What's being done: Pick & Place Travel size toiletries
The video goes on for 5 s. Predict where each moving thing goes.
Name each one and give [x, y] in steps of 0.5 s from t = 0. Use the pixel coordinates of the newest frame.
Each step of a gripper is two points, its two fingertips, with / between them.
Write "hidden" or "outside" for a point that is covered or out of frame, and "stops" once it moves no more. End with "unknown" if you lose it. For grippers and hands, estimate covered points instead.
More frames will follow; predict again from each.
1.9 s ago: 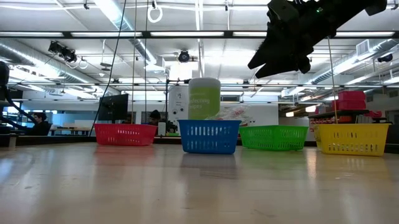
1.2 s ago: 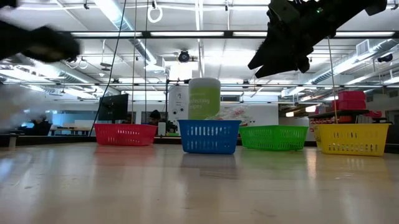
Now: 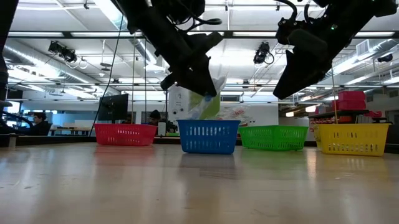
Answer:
toothbrush in clear plastic wrapper: [206, 101] [204, 109] [203, 117] [202, 125] [202, 129] stops
small clear toiletry packet: hidden hidden hidden hidden hidden hidden hidden [14, 128] [117, 64] [207, 9] [219, 10]
robot's left gripper: [212, 97]/[215, 95] [207, 105]/[209, 104] [202, 107]/[211, 103] [179, 86]/[187, 80] [74, 88]/[66, 78] outside outside outside [133, 67]/[132, 64] outside outside
robot's right gripper: [275, 94]/[279, 97] [273, 92]/[277, 96] [273, 92]/[277, 96] [273, 92]/[277, 96] [271, 91]/[276, 95] [269, 89]/[274, 93] [266, 86]/[272, 91] [259, 78]/[263, 83] [243, 37]/[241, 50] outside/[221, 22] [209, 1]/[206, 22]

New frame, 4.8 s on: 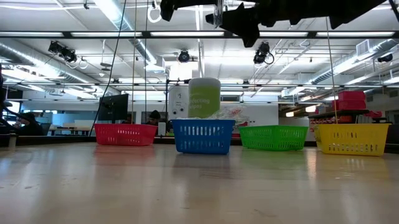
small clear toiletry packet: [219, 9] [218, 11] [227, 27] [266, 67] [311, 98] [334, 113] [339, 125] [343, 140] [345, 146] stops
robot's left gripper: outside outside [219, 5]/outside [204, 32]/[211, 26] [204, 38]/[211, 33] [204, 39]/[212, 34] [206, 39]/[213, 33] [168, 21]/[171, 17] [120, 20]/[121, 20] [102, 16]/[102, 15] [100, 36]/[100, 35]
robot's right gripper: outside/[207, 19] [208, 9]/[207, 18] [210, 21]/[210, 26] [255, 73]/[257, 74] [328, 112]/[331, 112] [333, 116]/[338, 116] [332, 122]/[337, 120] [306, 70]/[306, 70] outside outside [348, 11]/[345, 12]

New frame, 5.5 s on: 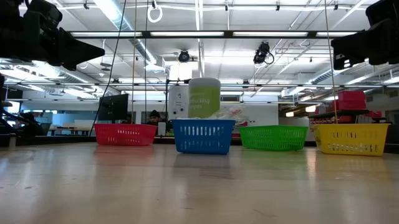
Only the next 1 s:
robot's right gripper: [334, 42]/[332, 43] [330, 48]/[328, 49] [324, 51]/[323, 51]

